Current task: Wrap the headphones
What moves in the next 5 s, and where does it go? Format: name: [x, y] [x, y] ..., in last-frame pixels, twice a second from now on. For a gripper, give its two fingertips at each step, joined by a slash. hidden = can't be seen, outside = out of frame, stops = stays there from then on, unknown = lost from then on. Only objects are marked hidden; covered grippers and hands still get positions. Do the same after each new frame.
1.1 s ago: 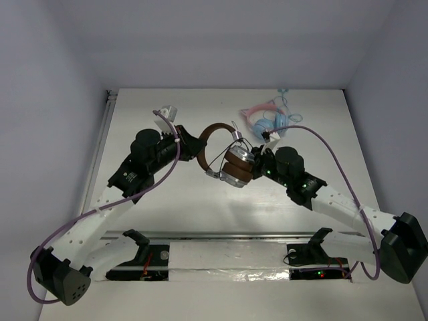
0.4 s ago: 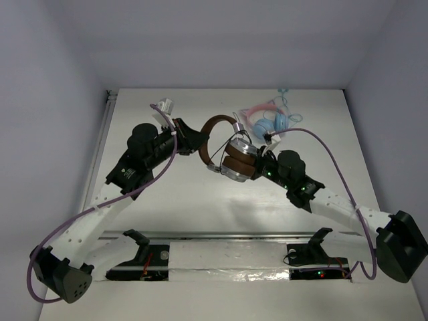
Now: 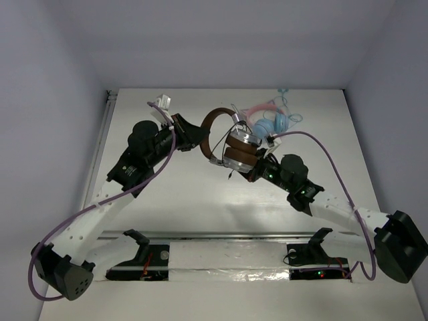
brown and silver headphones: [232, 139] [230, 126] [225, 127] [223, 141] [220, 149] [225, 157] [227, 171] [232, 183] [233, 179] [233, 170] [231, 169]
robot's left gripper: [207, 130]/[209, 130] [203, 119]/[205, 118] [199, 124]/[201, 123] [193, 146]/[196, 145] [192, 154]/[194, 153] [197, 163]/[200, 162] [196, 171]/[199, 171] [202, 178]/[205, 177] [204, 171]/[207, 171] [206, 163]/[210, 163] [202, 160]/[217, 157]
robot's right gripper: [231, 164]/[231, 164] [222, 177]/[222, 177] [215, 178]/[215, 178] [211, 181]/[211, 181] [226, 167]/[226, 167] [228, 159]/[228, 159] [228, 157]/[228, 158] [230, 142]/[230, 145] [256, 134]/[256, 134] [276, 150]/[276, 150] [280, 155]/[280, 155]

